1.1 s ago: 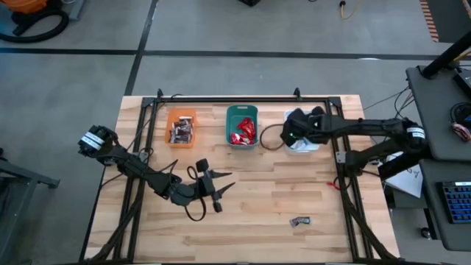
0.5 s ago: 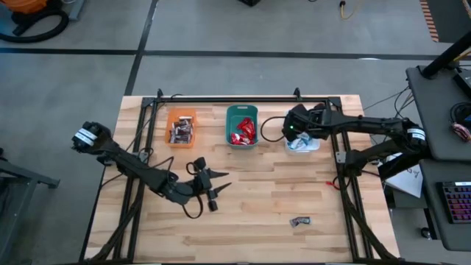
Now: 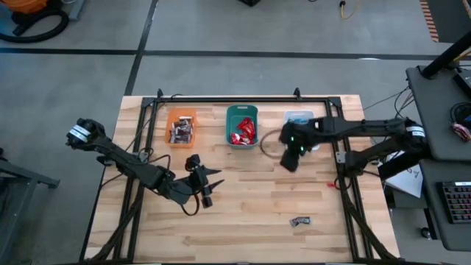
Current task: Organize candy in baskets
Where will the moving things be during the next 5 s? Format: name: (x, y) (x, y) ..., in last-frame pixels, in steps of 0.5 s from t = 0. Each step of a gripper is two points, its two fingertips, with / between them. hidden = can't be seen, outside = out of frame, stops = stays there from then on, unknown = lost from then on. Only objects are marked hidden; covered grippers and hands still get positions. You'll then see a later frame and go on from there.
brown wrapped candy bar: (300, 221) (300, 221) hidden hidden hidden hidden (255, 211) (245, 202) (245, 202) hidden hidden
robot's left gripper: (222, 171)/(224, 179) (221, 171)/(224, 178) (222, 171)/(225, 178) (222, 171)/(225, 178) (223, 171)/(225, 178) (229, 178)/(230, 186) (238, 196)/(238, 205) (244, 197)/(243, 206) (248, 201)/(248, 202) (238, 178)/(238, 178) (199, 130)/(199, 130)
robot's right gripper: (283, 157)/(285, 152) (296, 198)/(296, 191) (307, 222)/(307, 215) (304, 226)/(305, 219) (303, 222)/(304, 221) (294, 220)/(294, 220) (258, 212)/(258, 212) (246, 205)/(246, 204) (246, 204)/(245, 202) (255, 183)/(255, 174) (260, 175)/(260, 165)

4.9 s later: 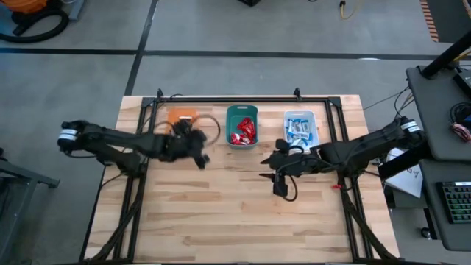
robot's left gripper: (207, 138)/(207, 138) (185, 115)/(186, 116) (183, 114)/(188, 118) (197, 151)/(198, 157) (185, 151)/(185, 152) (183, 153)/(183, 153) (186, 160)/(186, 160) (185, 146)/(185, 146) stops
robot's right gripper: (260, 174)/(261, 164) (259, 176)/(259, 166) (259, 177)/(259, 167) (263, 176)/(262, 166) (283, 168)/(282, 158) (300, 160)/(299, 151) (299, 164)/(298, 154) stops

